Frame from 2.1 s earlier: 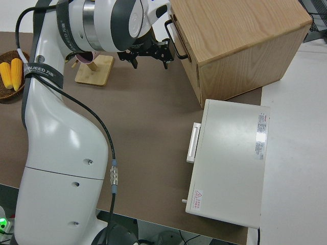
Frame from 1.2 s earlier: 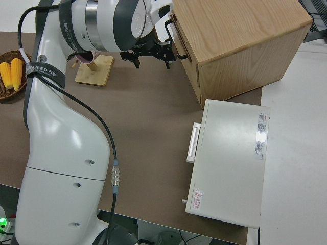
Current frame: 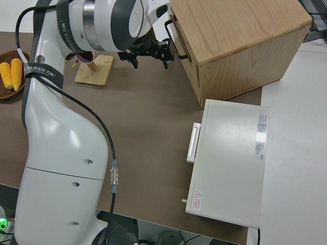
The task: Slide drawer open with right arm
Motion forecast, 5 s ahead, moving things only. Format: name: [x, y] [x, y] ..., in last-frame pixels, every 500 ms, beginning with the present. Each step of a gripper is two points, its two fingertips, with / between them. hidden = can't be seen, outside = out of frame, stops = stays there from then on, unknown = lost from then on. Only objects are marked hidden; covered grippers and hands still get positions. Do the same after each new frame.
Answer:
robot's right gripper: [166, 67]/[138, 67] [169, 67]/[141, 67] [162, 60]/[137, 67] [145, 50]/[126, 62] [137, 50]/[125, 65] [135, 46]/[131, 64] [141, 35]/[144, 55] [158, 29]/[161, 47] [169, 25]/[173, 44] [174, 30]/[175, 38] [175, 34]/[176, 38]

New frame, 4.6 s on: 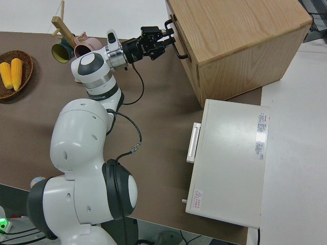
wooden drawer with black handle: [213, 35] [213, 35] [197, 41] [178, 48] [158, 56] [153, 58] [149, 59] stops
small green carton: hidden hidden hidden hidden [159, 61] [153, 64] [147, 66] [144, 68] stops
robot's right gripper: [175, 34]/[176, 38] [175, 34]/[176, 38] [156, 41]/[157, 44] [136, 49]/[137, 52] [118, 56]/[120, 59] [106, 60]/[108, 64] [104, 61]/[106, 65] [98, 55]/[105, 67] [93, 57]/[101, 72] [92, 60]/[92, 75] [94, 65]/[84, 75]

